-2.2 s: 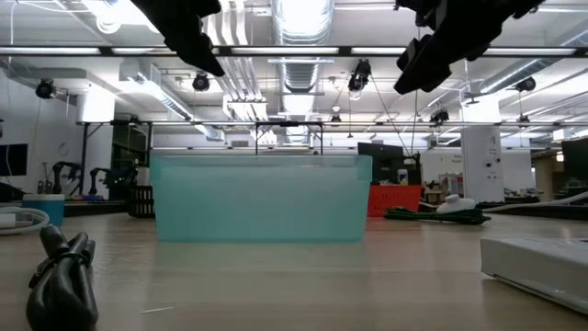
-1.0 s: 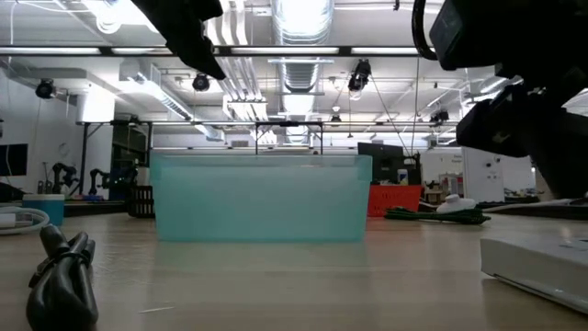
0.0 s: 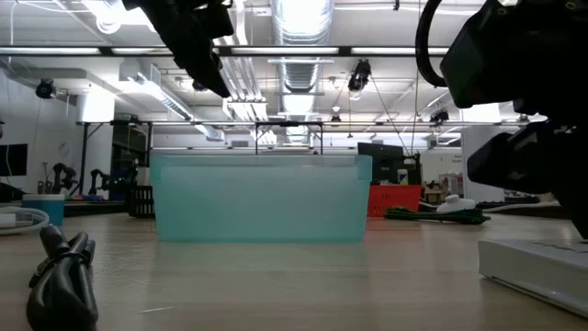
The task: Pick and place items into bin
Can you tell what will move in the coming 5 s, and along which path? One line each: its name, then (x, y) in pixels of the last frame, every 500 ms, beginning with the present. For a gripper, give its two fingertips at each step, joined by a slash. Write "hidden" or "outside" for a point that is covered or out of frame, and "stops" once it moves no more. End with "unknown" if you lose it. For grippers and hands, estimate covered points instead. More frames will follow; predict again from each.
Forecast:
white product box: (552, 275) (548, 276) (522, 209) (495, 143) (458, 94) (403, 70) (360, 56) (366, 79) (369, 94) stops
robot's left gripper: (225, 96)/(221, 92) (225, 96)/(221, 92) (225, 96)/(221, 92) (225, 96)/(221, 92) (223, 98)/(219, 93) (223, 98)/(219, 93) (240, 99)/(238, 91) (280, 102)/(276, 89) (311, 60)/(306, 46) (318, 86)/(319, 71) (329, 86)/(330, 70)
robot's right gripper: outside outside outside (520, 162)/(520, 162) (425, 120)/(424, 120) (385, 85)/(385, 85) (386, 52)/(386, 52) (393, 70)/(393, 70) (392, 86)/(392, 86) (393, 86)/(393, 86) (393, 90)/(393, 90)

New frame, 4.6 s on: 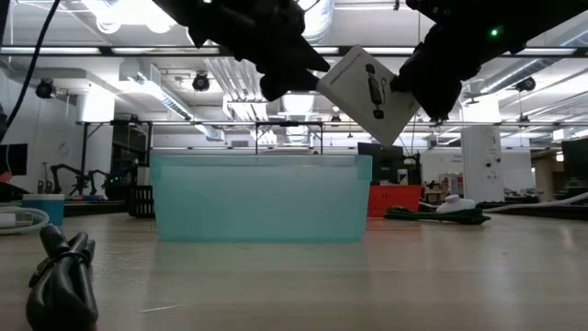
white product box: (369, 96) (369, 98) (368, 101) (349, 102) (318, 101) (287, 100) (236, 118) (189, 138) (180, 152) (177, 170) (176, 175)
robot's left gripper: (320, 87)/(322, 71) (334, 90)/(335, 75) (344, 91)/(346, 76) (345, 90)/(345, 89) (333, 92)/(333, 91) (282, 91)/(282, 90) (207, 104)/(208, 104) (185, 120)/(186, 120) (177, 137)/(178, 137) (172, 162)/(176, 162) (173, 162)/(178, 162)
robot's right gripper: (393, 87)/(393, 87) (393, 91)/(393, 91) (393, 91)/(393, 91) (392, 89)/(392, 89) (388, 93)/(394, 87) (388, 93)/(395, 84) (385, 90)/(390, 83) (382, 98)/(387, 92) stops

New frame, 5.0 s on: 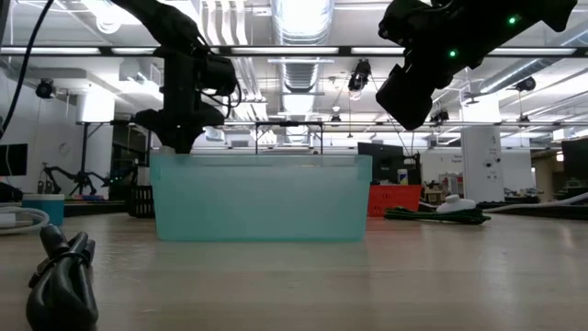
white product box: (176, 175) (175, 178) (161, 185) (147, 186) stops
robot's left gripper: (173, 162)/(178, 162) (173, 162)/(180, 162) (175, 152)/(190, 152) (186, 125)/(201, 122) (223, 79)/(232, 70) (238, 71)/(241, 61) (236, 57)/(230, 43) (235, 55)/(224, 43) (234, 52)/(223, 39) (232, 57)/(221, 45) (232, 63)/(220, 52)
robot's right gripper: (382, 98)/(386, 93) (382, 99)/(386, 94) (382, 99)/(386, 94) (382, 99)/(386, 94) (382, 99)/(386, 94) (382, 100)/(386, 96) (378, 110)/(382, 107) (379, 108)/(383, 105) (366, 139)/(365, 138) (364, 66)/(354, 68) (366, 63)/(366, 66)

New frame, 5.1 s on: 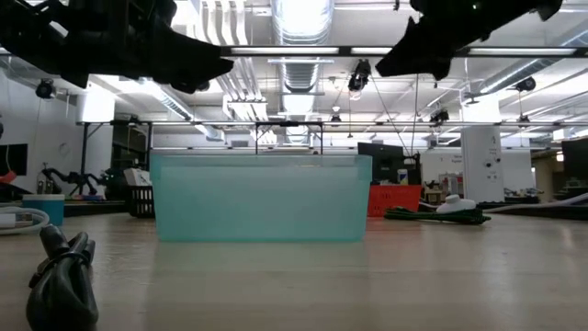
bundled green cable: (437, 215) (437, 215) (437, 215) (437, 215) (438, 215) (439, 215) (440, 215) (439, 213) (435, 207) (431, 202) (419, 188)
robot's right gripper: (376, 70)/(378, 73) (381, 59)/(383, 63) (389, 102)/(396, 106) (410, 148)/(417, 149) (431, 186)/(437, 184) (432, 202)/(438, 199) (439, 223)/(445, 219) (439, 224)/(444, 220) (441, 223)/(442, 222) (437, 214)/(437, 213) (419, 192)/(420, 192)

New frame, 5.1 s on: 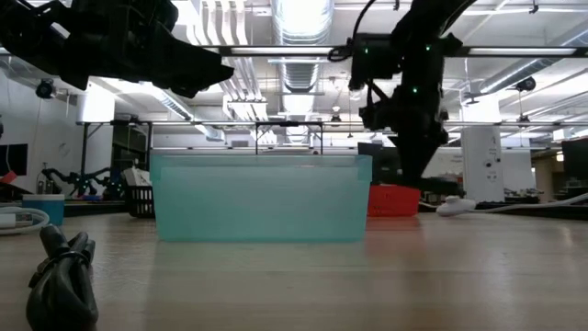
bundled green cable: (414, 182) (381, 158) (366, 150) (334, 122) (310, 103) (298, 87) (296, 84) (291, 97) (289, 97) stops
robot's left gripper: (232, 71)/(220, 61) (232, 71)/(220, 61) (232, 71)/(220, 61) (232, 71)/(220, 61) (232, 71)/(220, 61) (238, 71)/(228, 61) (264, 68)/(257, 59) (285, 75)/(280, 67) (288, 77)/(284, 68) (288, 78)/(284, 70) (285, 75)/(285, 75)
robot's right gripper: (410, 186)/(411, 186) (382, 163)/(383, 163) (367, 154)/(367, 154) (334, 129)/(334, 129) (312, 110)/(312, 111) (297, 97)/(297, 98) (295, 91)/(295, 92) (288, 109)/(289, 110) (286, 107)/(286, 108) stops

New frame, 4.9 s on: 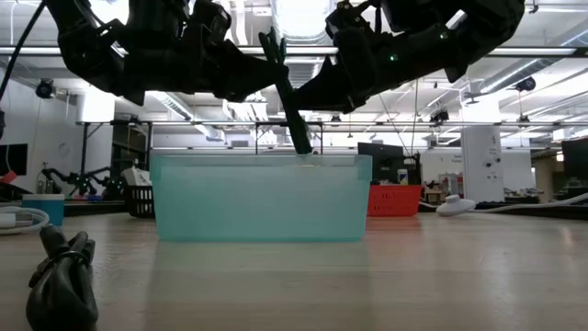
bundled green cable: (286, 94) (284, 99) (279, 101) (273, 114) (264, 140) (255, 160) (251, 165) hidden hidden hidden hidden
robot's left gripper: (285, 76)/(285, 75) (284, 79)/(284, 79) (281, 83)/(281, 83) (274, 101)/(274, 101) (268, 127)/(268, 127) (258, 144)/(258, 144) (253, 151)/(253, 151) (256, 145)/(256, 149) (256, 145)/(256, 149) (256, 145)/(256, 149) (256, 137)/(257, 141)
robot's right gripper: (285, 104)/(285, 104) (286, 109)/(288, 112) (306, 119)/(307, 122) (322, 135)/(325, 134) (331, 149)/(334, 147) (331, 150)/(333, 148) (331, 150)/(333, 148) (331, 149)/(333, 148) (331, 149)/(333, 148) (331, 149)/(333, 148) (325, 141)/(326, 139)

